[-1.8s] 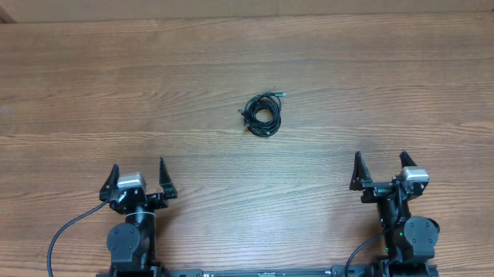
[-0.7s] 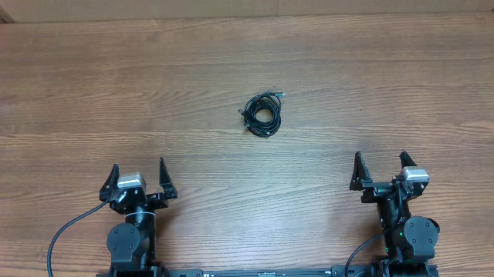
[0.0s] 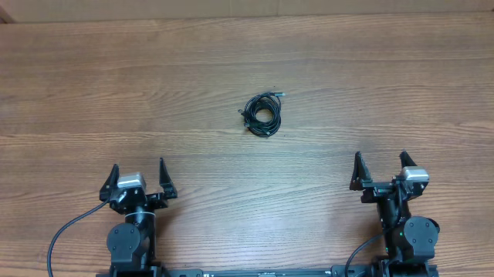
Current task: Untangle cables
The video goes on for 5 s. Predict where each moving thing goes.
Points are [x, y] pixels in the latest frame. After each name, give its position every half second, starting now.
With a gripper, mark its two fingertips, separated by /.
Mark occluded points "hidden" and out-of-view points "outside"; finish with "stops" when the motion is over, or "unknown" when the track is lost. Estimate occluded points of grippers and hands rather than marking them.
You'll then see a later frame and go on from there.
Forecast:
robot's left gripper: [119, 166]/[161, 160] [151, 161]/[186, 163] [169, 153]/[197, 175] [156, 142]/[195, 151] [167, 137]/[206, 136] [167, 149]/[212, 149] [167, 158]/[211, 155] [175, 165]/[218, 163] [195, 166]/[235, 165] [200, 154]/[242, 159] [189, 150]/[233, 150]
robot's right gripper: [357, 156]/[399, 154] [357, 157]/[399, 154] [357, 156]/[399, 154] [357, 156]/[399, 154] [357, 156]/[399, 154] [357, 156]/[399, 154] [357, 156]/[399, 154] [352, 158]/[391, 152] [335, 170]/[367, 152] [352, 151]/[390, 141] [311, 124]/[328, 131]

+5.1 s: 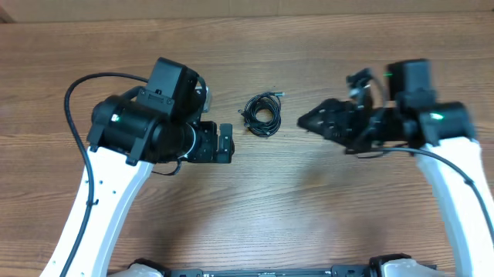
robot's left gripper: [189, 150]/[233, 149] [192, 150]/[235, 147] [188, 141]/[231, 134] [150, 140]/[196, 126] [150, 139]/[196, 125] [150, 139]/[196, 125] [150, 139]/[196, 125] [155, 144]/[201, 131] [173, 154]/[217, 139] stops
robot's right gripper: [301, 129]/[324, 137] [294, 122]/[330, 129] [279, 98]/[314, 104] [274, 103]/[292, 106] [263, 116]/[278, 116] [265, 117]/[279, 116] [268, 116]/[279, 116] [265, 103]/[278, 103] [269, 107]/[279, 105] [263, 109]/[272, 107] [265, 111]/[272, 109]

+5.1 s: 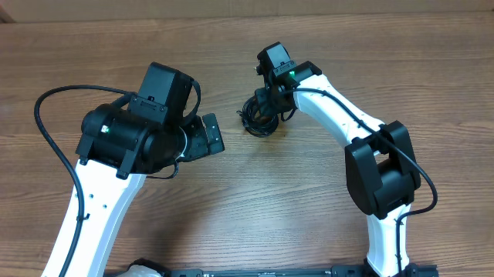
thin black cable: [261, 115] [260, 115] [257, 116] [259, 114] [261, 98] [254, 100] [248, 103] [241, 105] [243, 106] stops
black cable bundle: [259, 115] [259, 115] [255, 115] [258, 110] [259, 91] [253, 93] [247, 96] [242, 99] [244, 93] [245, 94] [244, 85]
robot's left gripper: [174, 154]/[218, 140] [174, 154]/[218, 139] [174, 153]/[218, 139] [177, 154]/[221, 139] [177, 157]/[221, 143] [174, 163]/[218, 150] stops
robot's right gripper: [266, 111]/[272, 109] [266, 112]/[278, 107] [271, 112]/[271, 112] [273, 105]/[273, 105] [278, 91]/[279, 91] [264, 99]/[264, 99] [258, 100]/[259, 100] [260, 99]/[260, 99] [259, 95]/[259, 95] [259, 98]/[259, 98] [273, 69]/[273, 69]

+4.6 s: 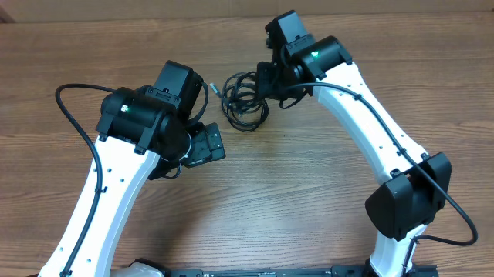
black cable bundle: [245, 95] [243, 82] [242, 70] [249, 66] [245, 53] [248, 62] [261, 92] [262, 99] stops
robot's right gripper: [265, 95]/[265, 95] [274, 67]/[274, 67] [269, 86]/[269, 86] [277, 60]/[277, 60] [257, 67]/[257, 67] [275, 65]/[275, 65] [268, 63]/[278, 63] [266, 70]/[292, 70] [256, 84]/[290, 84] [258, 101]/[281, 101] [259, 110]/[276, 110]

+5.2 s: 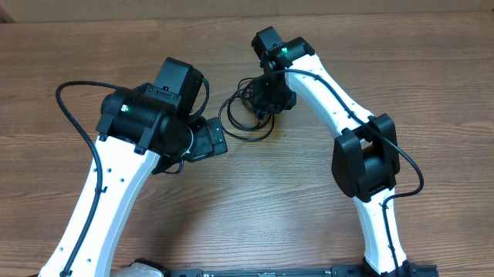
thin black cable: [247, 115] [247, 115] [247, 115] [247, 116] [246, 117] [247, 120] [251, 111] [253, 102] [253, 100] [251, 98] [250, 96]
black cable bundle: [262, 99] [262, 99] [261, 99] [259, 99] [256, 100] [253, 103] [254, 72] [253, 45] [251, 36] [251, 27] [250, 24]
robot's left gripper: [176, 160]/[220, 146] [175, 160]/[219, 146] [175, 160]/[219, 146] [175, 160]/[219, 146] [175, 160]/[219, 146] [175, 160]/[219, 146] [176, 159]/[220, 145] [176, 159]/[220, 145] [176, 143]/[220, 133] [189, 102]/[233, 97] [207, 69]/[239, 66]
robot's right gripper: [259, 110]/[276, 110] [270, 109]/[282, 109] [265, 114]/[277, 114] [265, 118]/[274, 118] [260, 118]/[269, 119] [265, 120]/[266, 120] [270, 86]/[270, 86] [272, 64]/[272, 64] [259, 69]/[259, 69] [277, 60]/[277, 60] [275, 62]/[275, 62]

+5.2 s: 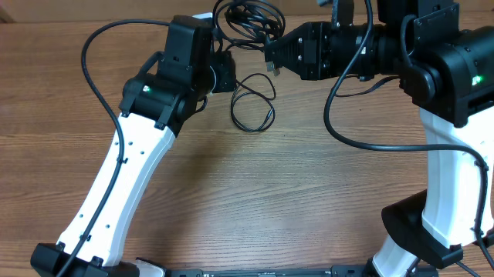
thin black cable: [249, 95] [247, 94] [246, 94] [256, 109] [269, 128] [272, 132] stops
black cable bundle: [249, 24] [261, 17] [310, 12] [322, 16] [319, 22] [289, 31] [253, 40] [241, 45] [235, 55] [200, 81] [205, 90]
robot's left gripper: [217, 66]/[232, 64] [208, 71]/[208, 71] [204, 67]/[209, 66] [192, 74]/[234, 67] [202, 82]/[243, 78] [205, 72]/[246, 76] [210, 68]/[250, 76] [216, 63]/[239, 67] [221, 64]/[221, 64] [187, 76]/[188, 76] [214, 74]/[214, 74]
robot's right gripper: [274, 62]/[274, 62] [295, 47]/[295, 47] [333, 37]/[333, 37] [333, 43]/[334, 43] [331, 48]/[331, 48] [300, 62]/[300, 62] [270, 67]/[270, 67] [265, 72]/[265, 72] [272, 69]/[272, 69] [309, 60]/[309, 60] [294, 60]/[309, 64]

